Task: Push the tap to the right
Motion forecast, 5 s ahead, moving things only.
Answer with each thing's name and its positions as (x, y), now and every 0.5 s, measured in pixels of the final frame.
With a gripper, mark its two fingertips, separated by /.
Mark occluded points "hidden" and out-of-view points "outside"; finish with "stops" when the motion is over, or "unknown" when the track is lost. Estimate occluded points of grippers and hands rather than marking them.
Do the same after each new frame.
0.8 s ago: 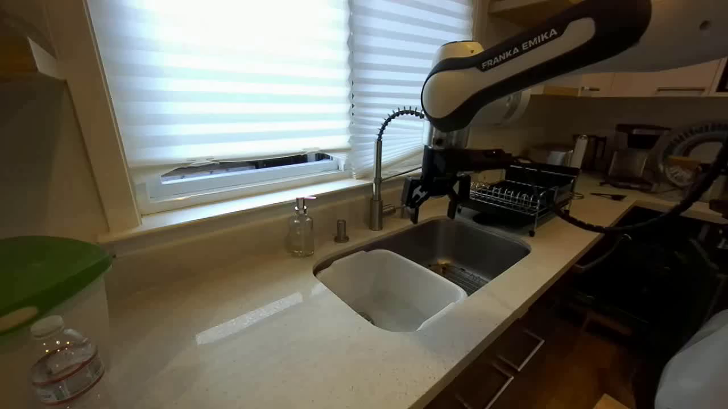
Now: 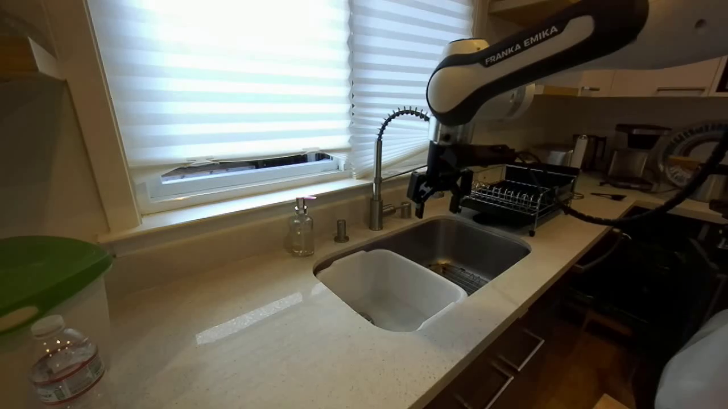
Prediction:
gripper: (452, 212)/(420, 218) (467, 187)/(447, 192) (457, 171)/(441, 174) (455, 169)/(439, 172) (454, 166)/(438, 169) (453, 163)/(438, 167) (449, 164)/(435, 167) (450, 162)/(436, 165) (449, 161)/(435, 165) stops

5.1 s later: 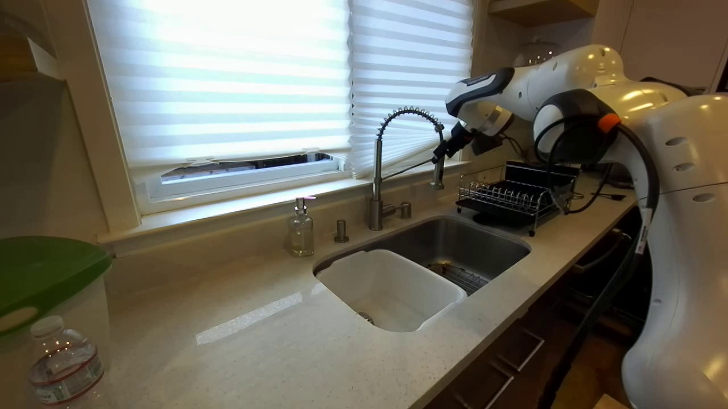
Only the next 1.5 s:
gripper: (448, 157)/(433, 163) (463, 168)/(448, 172) (480, 177)/(464, 177) (473, 173)/(454, 173)

